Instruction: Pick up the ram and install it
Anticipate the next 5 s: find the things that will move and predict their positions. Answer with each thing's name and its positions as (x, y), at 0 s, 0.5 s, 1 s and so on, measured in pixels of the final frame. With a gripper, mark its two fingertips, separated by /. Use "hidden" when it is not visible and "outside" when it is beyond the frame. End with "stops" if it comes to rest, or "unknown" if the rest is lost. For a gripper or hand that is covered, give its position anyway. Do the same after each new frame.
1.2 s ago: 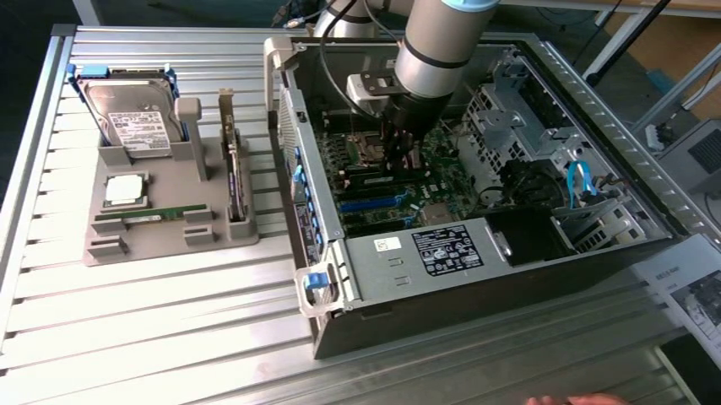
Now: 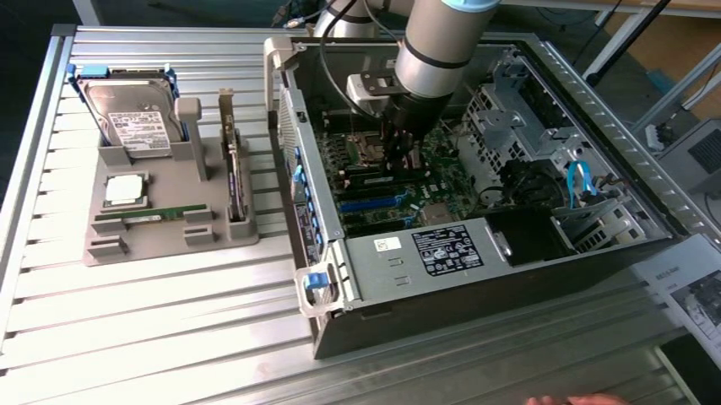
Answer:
gripper: (373, 185)/(373, 185) (375, 181)/(375, 181) (376, 176)/(376, 176) (378, 170)/(378, 170) (380, 165)/(380, 165) (382, 160)/(382, 160) (383, 154)/(383, 154) (385, 149)/(385, 149) (387, 144)/(387, 144) (388, 140)/(388, 141) (389, 137)/(389, 137)

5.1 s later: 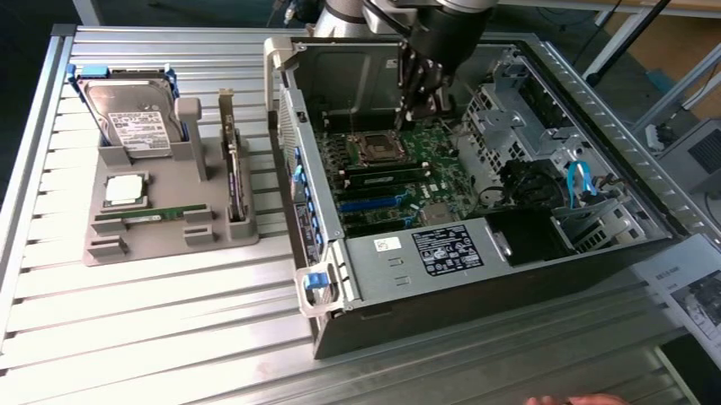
gripper: (389, 136)/(389, 136) (390, 135)/(390, 135) (391, 135)/(391, 135) (394, 134)/(394, 135) (395, 134)/(395, 134) (396, 129)/(396, 129) (398, 125)/(398, 125) (398, 124)/(398, 124) (401, 123)/(401, 124) (407, 123)/(407, 123) (408, 123)/(408, 123)

